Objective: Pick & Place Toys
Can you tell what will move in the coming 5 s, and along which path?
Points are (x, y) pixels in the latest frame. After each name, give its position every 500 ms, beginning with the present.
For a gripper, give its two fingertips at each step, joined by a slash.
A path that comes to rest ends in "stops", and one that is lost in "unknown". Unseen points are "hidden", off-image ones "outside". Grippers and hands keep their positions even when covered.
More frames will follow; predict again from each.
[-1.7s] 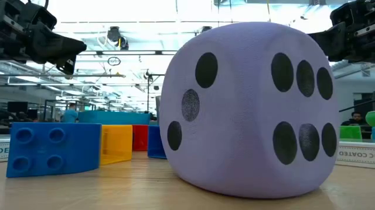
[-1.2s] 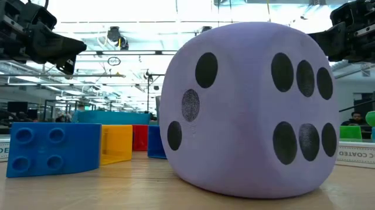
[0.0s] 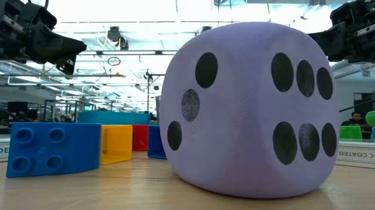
light blue and green toy: (372, 124) (372, 124) (372, 124) (372, 124) (372, 124) (372, 124) (372, 124) (372, 124) (372, 124) (371, 128) (370, 134)
robot's right gripper: (293, 63)/(293, 63) (293, 63)/(293, 63) (293, 63)/(293, 63) (294, 44)/(294, 44) (295, 36)/(295, 36) outside outside outside/(285, 2) (372, 81)/outside outside outside

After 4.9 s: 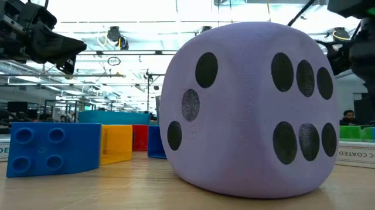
light blue and green toy: (370, 134) (370, 130) (370, 126) hidden hidden hidden hidden hidden hidden hidden hidden
robot's right gripper: outside outside/(359, 138) (330, 131)/(318, 125) (335, 151)/(325, 145) (321, 145)/(318, 143) (262, 92)/(265, 92) (280, 109)/(287, 109) (280, 118)/(291, 117) (254, 74)/(257, 85) outside (337, 65)/(317, 82)

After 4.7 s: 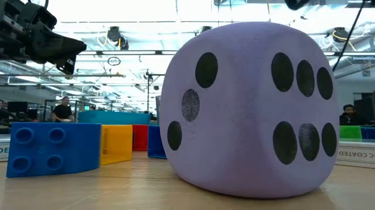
dark blue toy block: (368, 134) (368, 134) (368, 134) (364, 130) (362, 127) hidden hidden hidden hidden hidden hidden
robot's right gripper: outside (358, 104)/(346, 106) outside/(374, 142) outside/(373, 156) (371, 138)/(361, 141) (295, 92)/(296, 100) (256, 74)/(265, 77) (273, 96)/(284, 95) (282, 116)/(293, 114) (281, 116)/(294, 114) (269, 103)/(282, 107)

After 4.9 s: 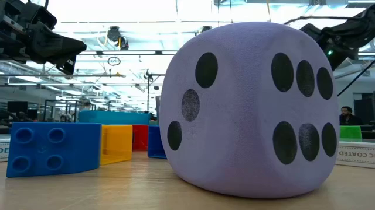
robot's right gripper: (274, 109)/(288, 111) (256, 60)/(256, 75) (272, 67)/(263, 80) (326, 130)/(304, 122) (312, 140)/(289, 129) (298, 146)/(281, 134) (290, 148)/(281, 141) (296, 159)/(289, 154) (287, 126)/(284, 126) (272, 86)/(272, 88) (265, 87)/(269, 89)

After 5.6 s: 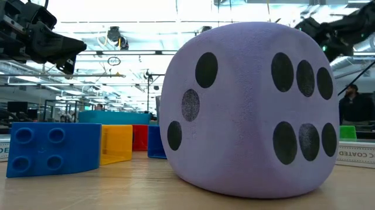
robot's right gripper: (278, 102)/(283, 102) (280, 113)/(288, 114) (264, 99)/(274, 102) (258, 67)/(255, 76) (300, 87)/(285, 92) (323, 161)/(306, 153) (315, 159)/(304, 154) (321, 141)/(313, 139) (293, 100)/(293, 100) (254, 101)/(258, 99) (290, 113)/(297, 112)

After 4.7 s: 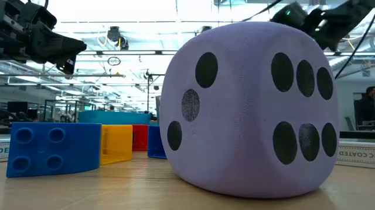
robot's right gripper: (252, 97)/(258, 96) (296, 117)/(304, 115) (274, 110)/(286, 111) (230, 18)/(225, 32) outside (352, 55)/(330, 78) outside outside/(372, 140) (333, 39)/(306, 64) (316, 44)/(293, 65) (290, 65)/(277, 83)

